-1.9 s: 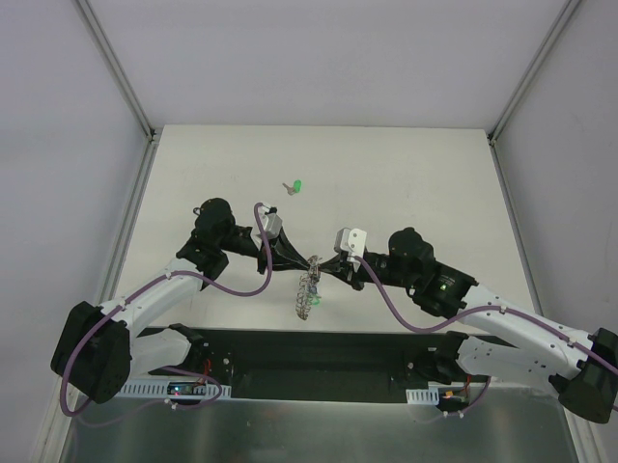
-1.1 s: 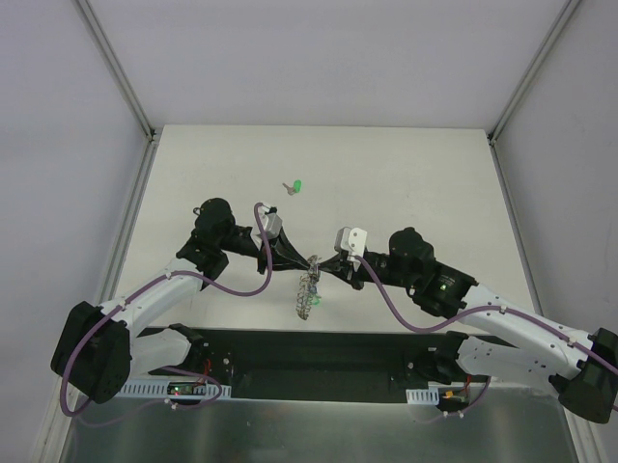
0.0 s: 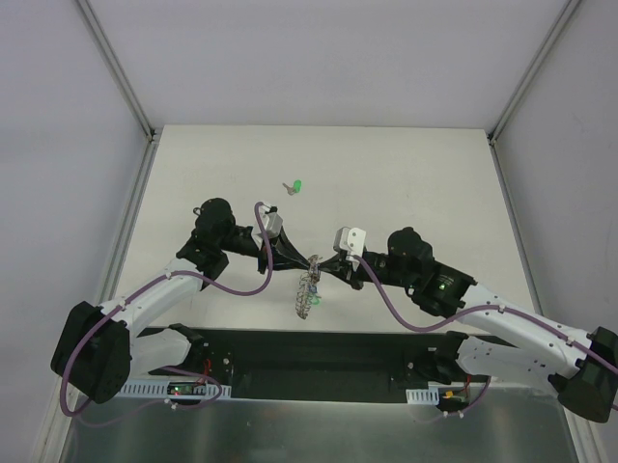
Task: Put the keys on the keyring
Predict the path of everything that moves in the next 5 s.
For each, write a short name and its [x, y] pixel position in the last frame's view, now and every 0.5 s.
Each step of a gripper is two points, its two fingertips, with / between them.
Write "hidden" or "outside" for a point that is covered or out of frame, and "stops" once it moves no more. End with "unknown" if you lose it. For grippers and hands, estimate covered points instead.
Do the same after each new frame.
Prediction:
robot's left gripper: [310, 264]/[310, 265] [310, 264]/[310, 265] [310, 263]/[310, 264] [310, 263]/[309, 264] [310, 263]/[309, 264] [310, 263]/[309, 264] [312, 260]/[312, 261] [312, 256]/[312, 257] [306, 249]/[308, 256] [304, 251]/[308, 270] [319, 260]/[318, 270]

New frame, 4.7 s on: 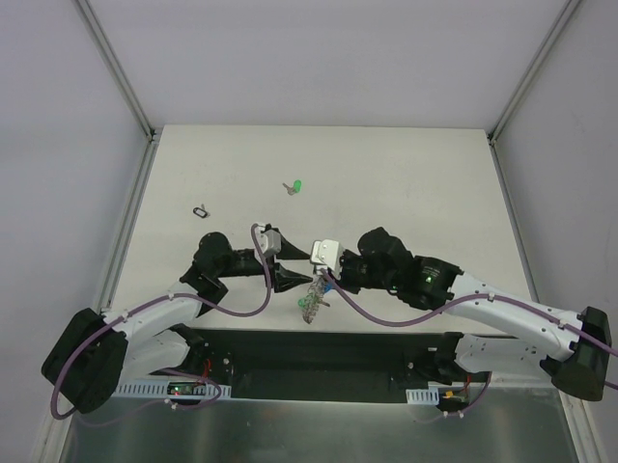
robot's left gripper: [311, 257]/[313, 276] [321, 263]/[320, 273] [322, 269]/[319, 282] [322, 269]/[319, 282] [322, 269]/[320, 277] [322, 271]/[322, 272] [320, 261]/[320, 262] [320, 263]/[320, 264] [314, 251]/[317, 267] [321, 255]/[320, 272] [324, 264]/[322, 277]

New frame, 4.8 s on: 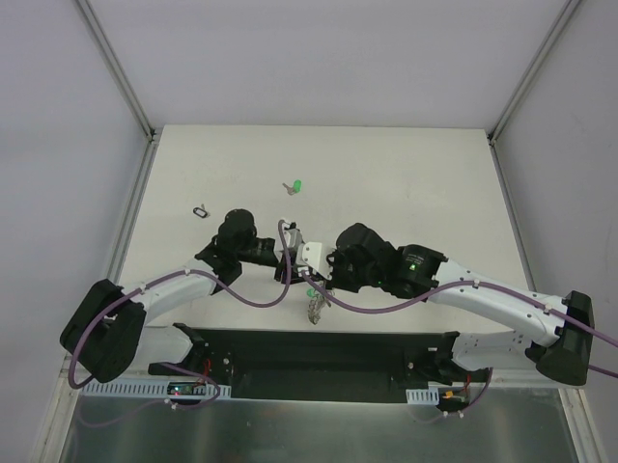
large metal keyring with tagged keys: [318, 296] [317, 297] [317, 296] [318, 293] [319, 295] [323, 296] stops
robot's left gripper: [323, 263]/[321, 277] [327, 266]/[325, 276] [327, 272]/[327, 273] [326, 263]/[326, 264] [326, 257]/[326, 257] [316, 252]/[318, 268] [324, 259]/[323, 273] [329, 266]/[327, 277] stops

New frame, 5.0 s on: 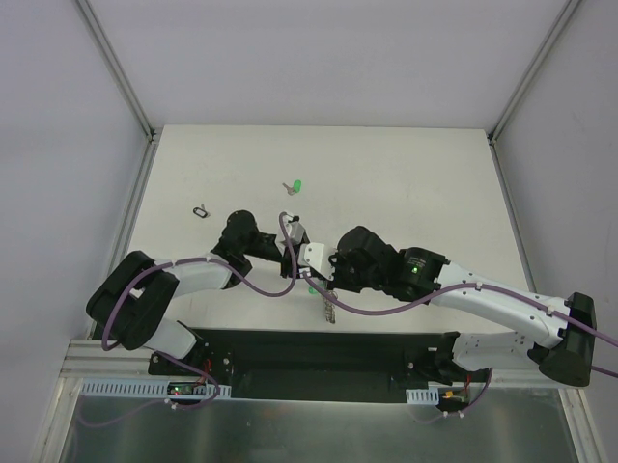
large metal keyring with tagged keys: [328, 296] [328, 296] [328, 297] [328, 297] [327, 296] [325, 293] [323, 290] [324, 287] [328, 279] [339, 261] [364, 231]
robot's left gripper: [330, 266]/[328, 274] [331, 271]/[329, 274] [329, 271]/[329, 272] [327, 271]/[327, 272] [327, 268]/[327, 269] [326, 262]/[326, 263] [324, 260]/[324, 261] [303, 222]/[315, 247] [252, 214]/[283, 222] [228, 221]/[262, 222] [209, 224]/[245, 227]
robot's right gripper: [332, 274]/[332, 274] [332, 273]/[332, 273] [333, 271]/[333, 271] [333, 273]/[333, 273] [333, 274]/[333, 274] [330, 274]/[330, 274] [330, 269]/[330, 269] [334, 264]/[334, 264] [338, 252]/[338, 252] [347, 237]/[347, 237] [373, 210]/[373, 210]

